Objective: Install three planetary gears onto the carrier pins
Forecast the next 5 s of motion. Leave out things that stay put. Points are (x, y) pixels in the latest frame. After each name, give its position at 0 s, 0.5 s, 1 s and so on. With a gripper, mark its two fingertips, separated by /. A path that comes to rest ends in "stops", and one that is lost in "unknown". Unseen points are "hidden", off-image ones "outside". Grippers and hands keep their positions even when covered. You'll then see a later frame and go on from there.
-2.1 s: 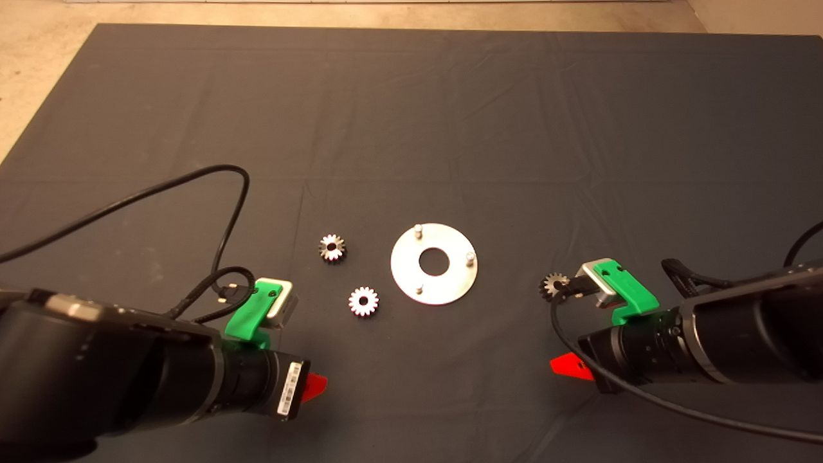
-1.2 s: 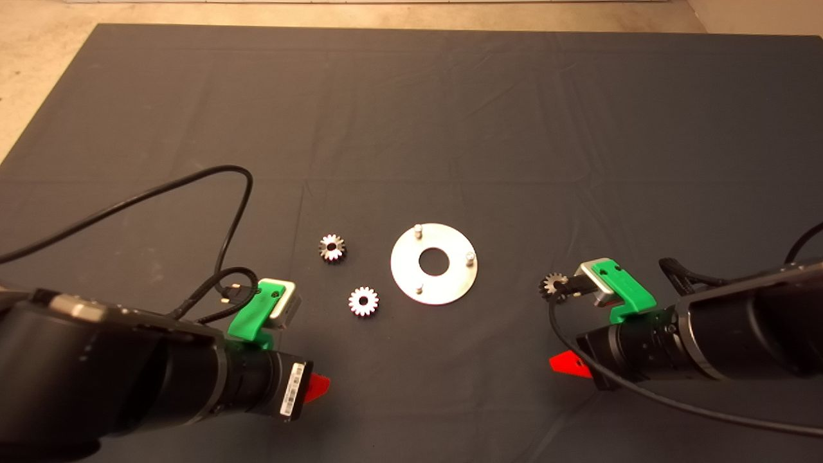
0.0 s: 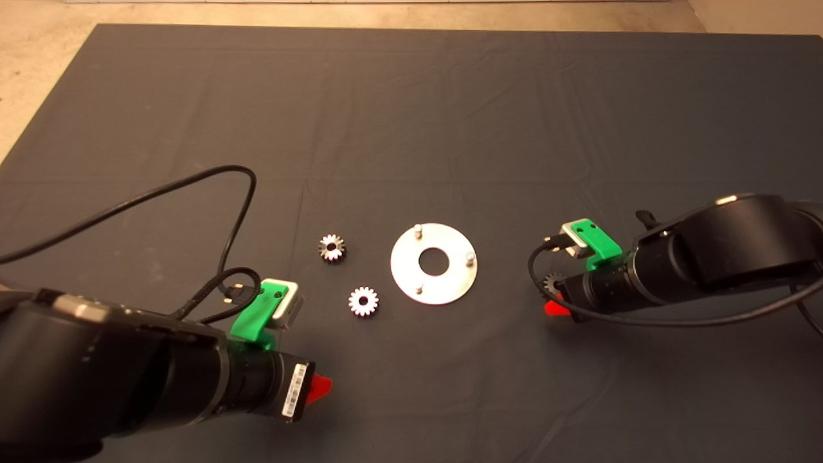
small metal gear: (554, 287) (554, 287) (554, 287) (554, 287) (554, 287) (554, 287) (554, 287) (554, 287) (547, 280) (538, 272) (523, 258)
robot's left gripper: (274, 375)/(322, 385) (274, 375)/(322, 385) (274, 375)/(322, 385) (274, 376)/(322, 385) (274, 376)/(322, 385) (274, 376)/(322, 385) (275, 376)/(323, 386) (275, 376)/(323, 386) (276, 376)/(324, 386) (283, 378)/(330, 388) (304, 384)/(352, 399)
robot's right gripper: (551, 307)/(585, 296) (553, 288)/(588, 278) (554, 282)/(589, 272) (551, 290)/(586, 281) (542, 294)/(576, 286) (538, 291)/(571, 283) (541, 288)/(566, 282) (542, 287)/(563, 282) (537, 290)/(557, 285) (520, 282)/(540, 276) (509, 259)/(530, 253)

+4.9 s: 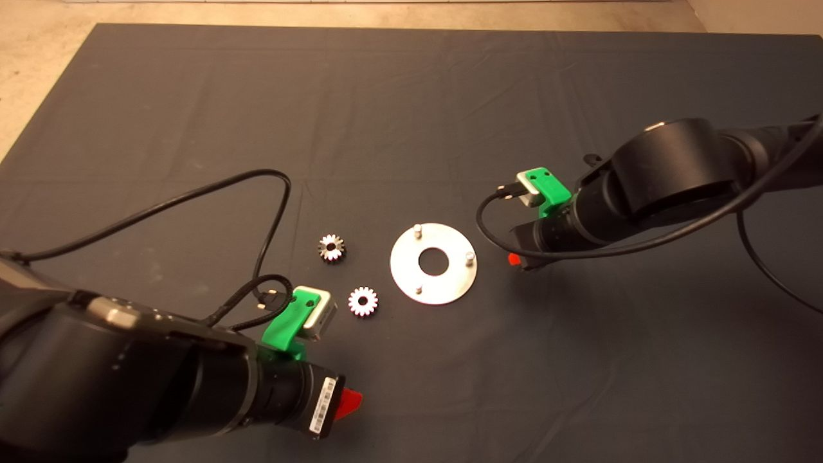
small metal gear: (529, 258) (486, 257) (481, 252) (472, 253) (471, 259) (470, 260) (469, 256) (467, 250) (466, 251) stops
robot's left gripper: (303, 384)/(351, 398) (302, 384)/(350, 399) (301, 384)/(348, 398) (301, 384)/(348, 398) (300, 384)/(348, 398) (297, 383)/(344, 397) (295, 382)/(342, 397) (293, 382)/(340, 396) (285, 380)/(332, 393) stops
robot's right gripper: (515, 258)/(536, 252) (472, 254)/(493, 248) (470, 248)/(490, 242) (461, 251)/(481, 244) (460, 259)/(479, 252) (460, 260)/(479, 254) (457, 254)/(476, 247) (454, 249)/(473, 242) (454, 251)/(473, 243) (452, 258)/(471, 250) (453, 258)/(472, 250)

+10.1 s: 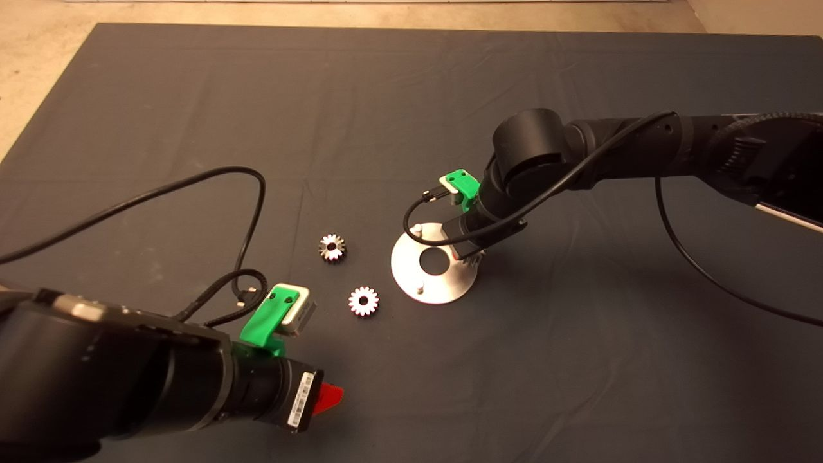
robot's left gripper: (286, 381)/(333, 394) (286, 381)/(333, 394) (286, 381)/(333, 394) (286, 381)/(333, 394) (285, 381)/(332, 394) (279, 380)/(325, 391) (279, 380)/(325, 391) (280, 380)/(327, 392) (266, 377)/(313, 389) (253, 375)/(299, 391) (285, 341)/(324, 367)
robot's right gripper: (459, 252)/(477, 243) (458, 252)/(477, 243) (457, 252)/(478, 243) (455, 253)/(480, 241) (455, 253)/(480, 241) (453, 255)/(479, 243) (452, 259)/(478, 247) (456, 257)/(482, 245) (482, 213)/(509, 202) (554, 234)/(581, 225) (586, 257)/(614, 247)

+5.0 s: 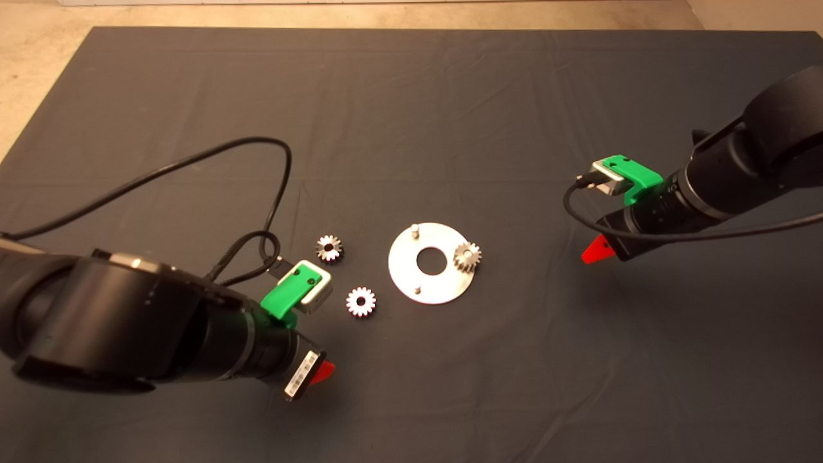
robot's left gripper: (285, 341)/(324, 367) (297, 311)/(333, 337) (334, 293)/(367, 320) (346, 295)/(380, 321) (352, 304)/(385, 330) (354, 300)/(386, 327) (353, 299)/(385, 327) (354, 299)/(385, 327) (353, 291)/(384, 319) (347, 285)/(378, 313) (338, 286)/(369, 313)

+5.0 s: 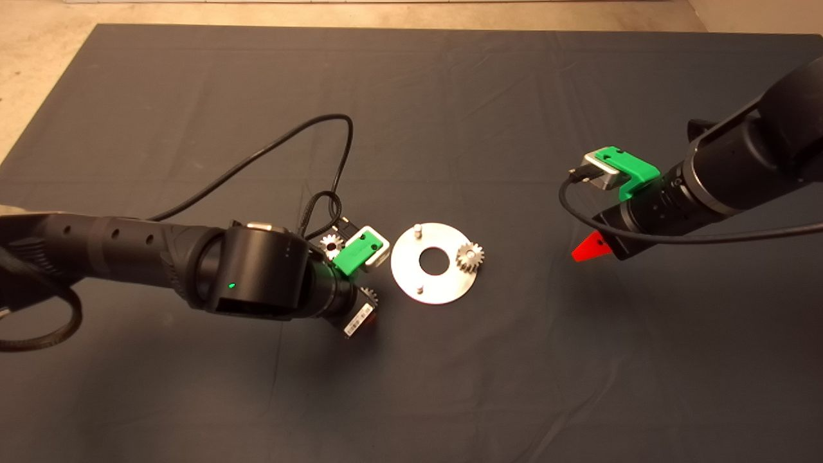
small metal gear: (364, 302) (364, 302) (364, 302) (364, 302) (364, 302) (364, 302) (364, 302) (365, 295) (366, 284) (381, 276) (395, 279)
robot's left gripper: (338, 286)/(369, 313) (337, 299)/(367, 326) (339, 296)/(368, 323) (345, 293)/(373, 319) (350, 295)/(374, 317) (353, 297)/(372, 315) (355, 299)/(370, 314) (355, 299)/(370, 313) (357, 280)/(370, 292) (374, 269)/(385, 280) (394, 283)/(403, 294)

